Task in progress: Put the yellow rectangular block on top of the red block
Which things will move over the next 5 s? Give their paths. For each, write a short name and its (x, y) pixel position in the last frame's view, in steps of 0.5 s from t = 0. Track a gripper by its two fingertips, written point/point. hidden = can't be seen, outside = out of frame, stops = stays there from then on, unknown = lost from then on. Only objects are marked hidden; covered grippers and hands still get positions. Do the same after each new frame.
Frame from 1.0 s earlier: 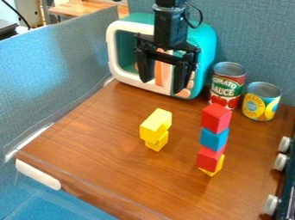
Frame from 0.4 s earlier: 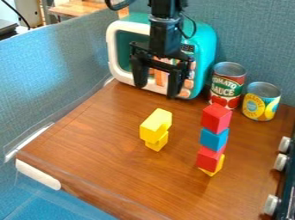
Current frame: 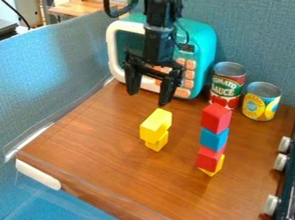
yellow rectangular block: (156, 125) (156, 125) (156, 125) (156, 125) (153, 124) (157, 114) (171, 75) (184, 46) (195, 45) (206, 83) (213, 98)
black robot gripper: (132, 94)/(163, 105) (134, 103)/(164, 114) (136, 113)/(166, 125) (136, 121)/(165, 132) (140, 124)/(159, 131) (143, 115)/(163, 121) (154, 76)/(177, 82) (164, 45)/(189, 51) (174, 42)/(197, 51) (184, 76)/(206, 89) (193, 93)/(213, 107)

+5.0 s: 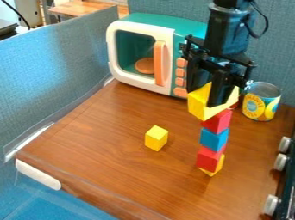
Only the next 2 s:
black robot gripper: (193, 93)/(213, 107) (194, 90)/(214, 104) (193, 96)/(213, 109) (190, 94)/(215, 108) (189, 94)/(223, 112)

